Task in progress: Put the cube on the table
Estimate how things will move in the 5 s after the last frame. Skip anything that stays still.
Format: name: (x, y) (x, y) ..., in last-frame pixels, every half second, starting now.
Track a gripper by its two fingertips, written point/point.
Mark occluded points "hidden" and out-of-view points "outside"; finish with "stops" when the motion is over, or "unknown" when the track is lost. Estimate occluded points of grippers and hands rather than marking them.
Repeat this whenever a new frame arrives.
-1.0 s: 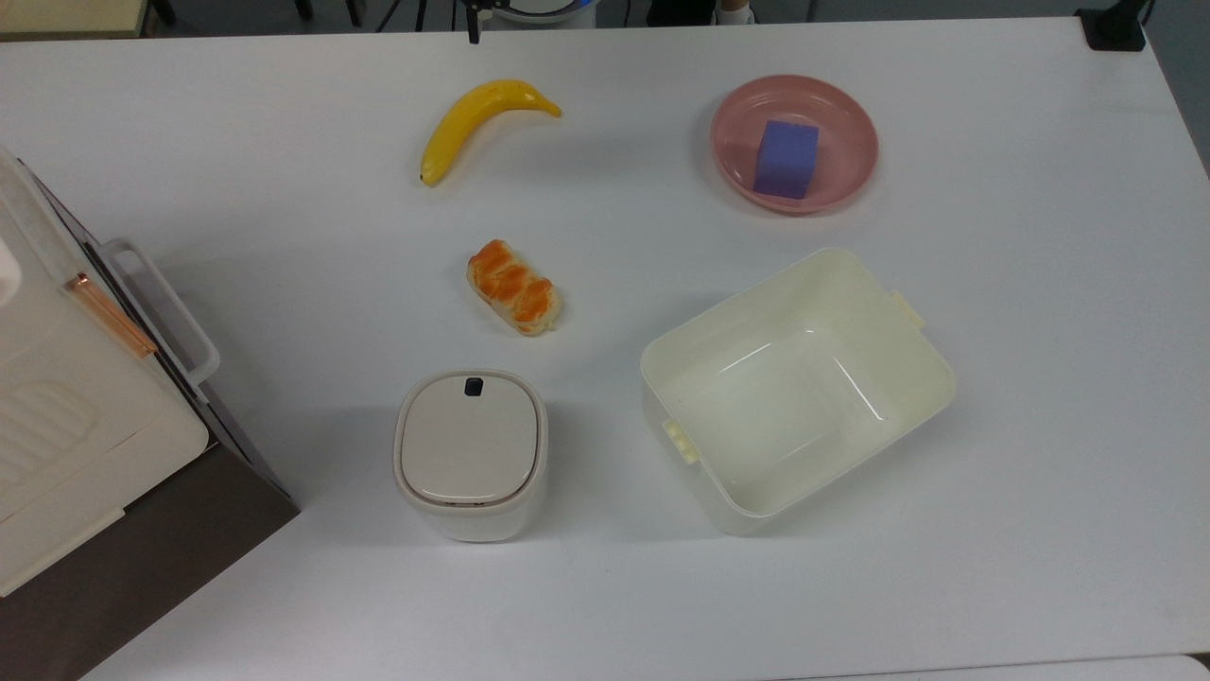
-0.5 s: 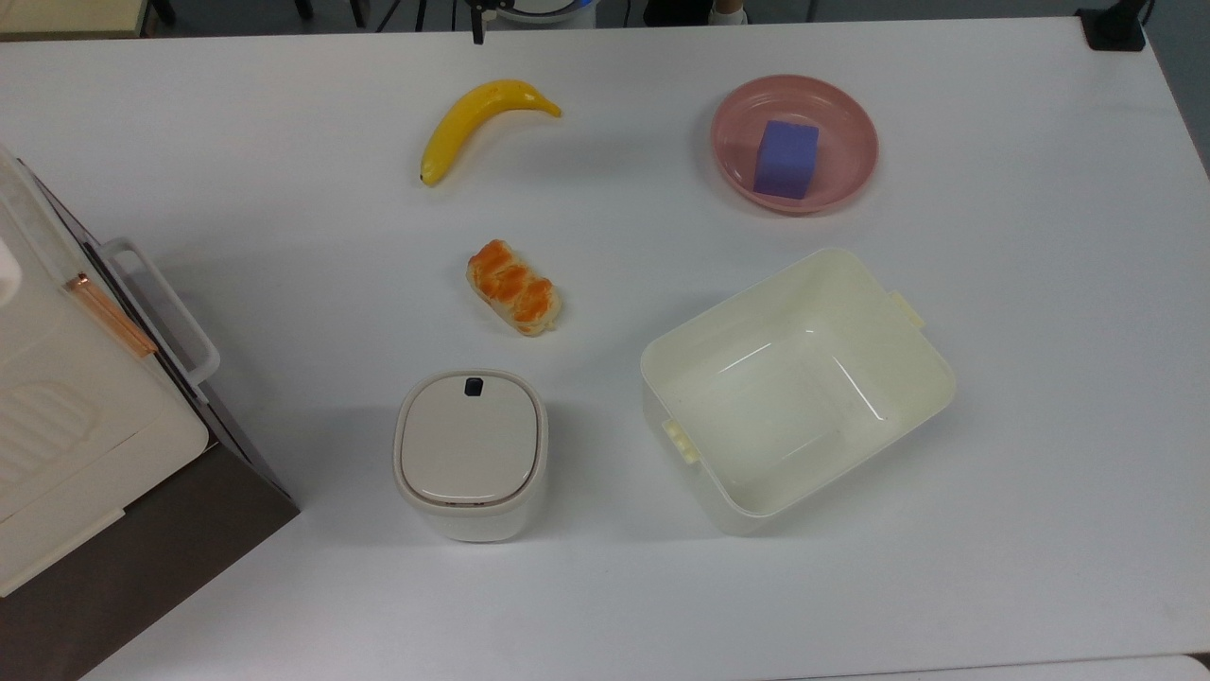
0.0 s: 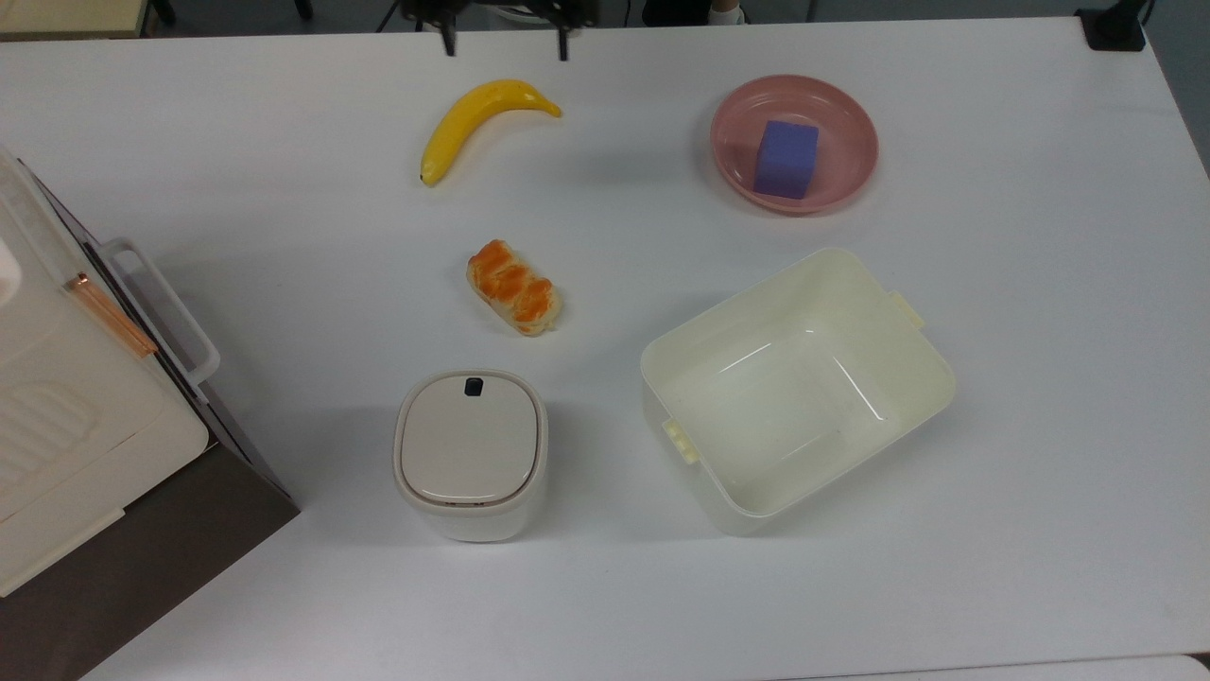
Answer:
purple cube: (786, 159) (786, 159) (786, 159) (796, 162) (790, 155) (716, 169) (622, 190) (566, 195) (578, 182) (588, 176) (588, 176)
robot gripper: (450, 55)/(563, 61) (624, 76)/(725, 69) (726, 120)/(813, 116) (765, 141)/(832, 142) (767, 136)/(825, 140) (697, 147)/(753, 152) (603, 166)/(669, 173) (526, 164)/(617, 178) (453, 119)/(556, 139) (403, 71)/(513, 87) (388, 48)/(500, 65)

